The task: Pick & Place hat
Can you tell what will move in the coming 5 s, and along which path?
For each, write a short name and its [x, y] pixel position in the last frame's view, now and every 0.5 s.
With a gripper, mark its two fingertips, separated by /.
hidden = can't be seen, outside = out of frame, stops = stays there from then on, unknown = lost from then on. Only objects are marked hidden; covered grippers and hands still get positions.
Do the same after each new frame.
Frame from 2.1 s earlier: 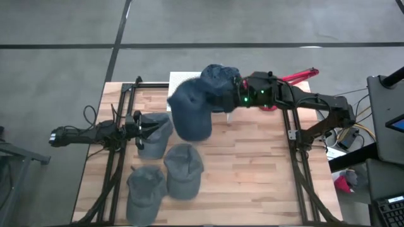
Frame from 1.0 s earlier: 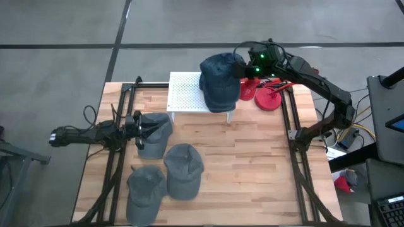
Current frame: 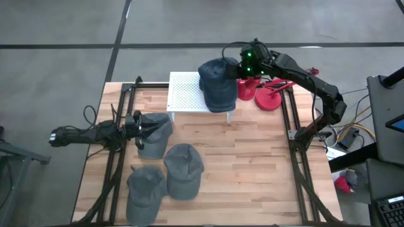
robot's left gripper: [158, 124]/[159, 127] [158, 124]/[159, 127] [158, 124]/[159, 127] [158, 124]/[159, 127] [158, 124]/[158, 127] [158, 123]/[158, 125] [157, 124]/[158, 126] [156, 120]/[159, 122] [148, 125]/[152, 126] [145, 129]/[149, 130] [145, 129]/[148, 130]
robot's right gripper: [230, 74]/[230, 74] [231, 76]/[231, 76] [230, 76]/[233, 76] [236, 75]/[239, 76] [239, 84]/[241, 83] [245, 101]/[245, 101] [253, 103]/[253, 103] [260, 111]/[260, 111] [254, 117]/[254, 117] [262, 123]/[262, 123] [260, 128]/[260, 128]

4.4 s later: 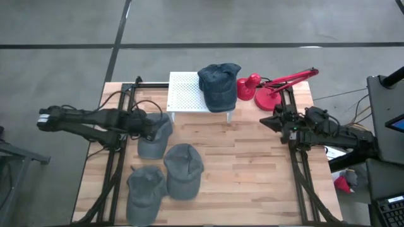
robot's left gripper: [146, 128]/[149, 129] [145, 129]/[148, 130] [145, 129]/[148, 130] [145, 129]/[148, 130] [145, 128]/[148, 129] [142, 124]/[148, 127] [138, 125]/[149, 129] [139, 126]/[150, 129] [139, 126]/[150, 129] [138, 125]/[149, 126] [143, 128]/[154, 128]
robot's right gripper: [259, 120]/[259, 120] [262, 128]/[262, 128] [257, 128]/[257, 128] [255, 130]/[255, 130] [255, 130]/[255, 130] [255, 126]/[255, 126] stops

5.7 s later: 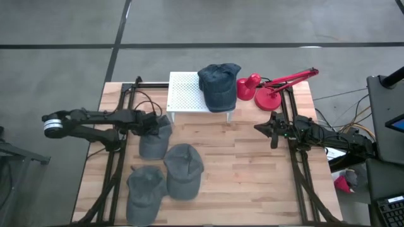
gray cap: [155, 137] [148, 134] [154, 118] [159, 102] [170, 93] [179, 89] [184, 90] stops
robot's left gripper: [146, 131]/[147, 131] [139, 125]/[140, 125] [134, 109]/[134, 109] [143, 90]/[143, 90] [157, 80]/[157, 80] [167, 81]/[167, 81] [172, 83]/[172, 83] [171, 84]/[173, 83] [169, 85]/[176, 83] [165, 82]/[173, 78] [164, 84]/[172, 81]

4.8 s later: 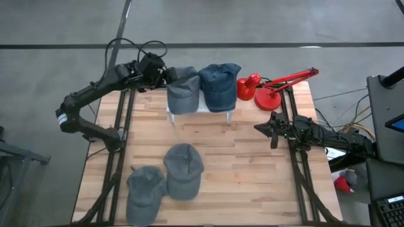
gray cap: [146, 195] [146, 195] [146, 195] [146, 195] [146, 195] [146, 195] [146, 195] [146, 195] [148, 198] [150, 201] [151, 206]
robot's left gripper: [163, 81]/[171, 78] [164, 102]/[172, 101] [143, 141]/[153, 141] [134, 159]/[145, 160] [124, 175]/[135, 178] [123, 183]/[134, 185] [125, 183]/[136, 186] [129, 184]/[139, 186] [136, 188]/[140, 189] [138, 192]/[138, 192] [135, 200]/[136, 200]

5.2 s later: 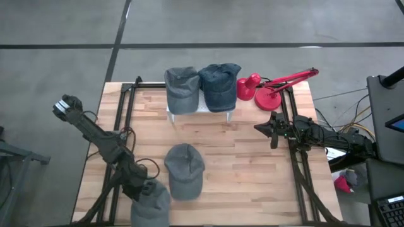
gray cap: [151, 209] [169, 201] [181, 189] [187, 162] [188, 123] [188, 98] [186, 81] [185, 79] [184, 81] stops
robot's left gripper: [137, 201]/[137, 201] [152, 196]/[152, 196] [165, 180]/[165, 180] [173, 152]/[173, 152] [173, 119]/[173, 119] [165, 80]/[165, 80] [171, 70]/[171, 70] [167, 75]/[167, 75] [167, 74]/[167, 73] [169, 78]/[170, 74] [164, 71]/[166, 63]

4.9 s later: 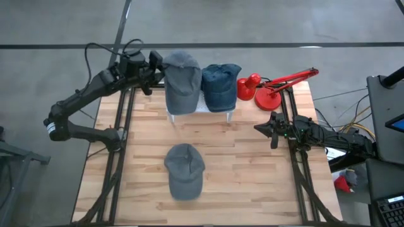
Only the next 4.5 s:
robot's left gripper: [164, 72]/[166, 64] [163, 71]/[165, 64] [161, 74]/[164, 68] [156, 68]/[160, 64] [158, 116]/[164, 114] [163, 149]/[171, 148] [163, 160]/[172, 160] [167, 165]/[175, 163] [166, 168]/[174, 166] [171, 169]/[176, 167]

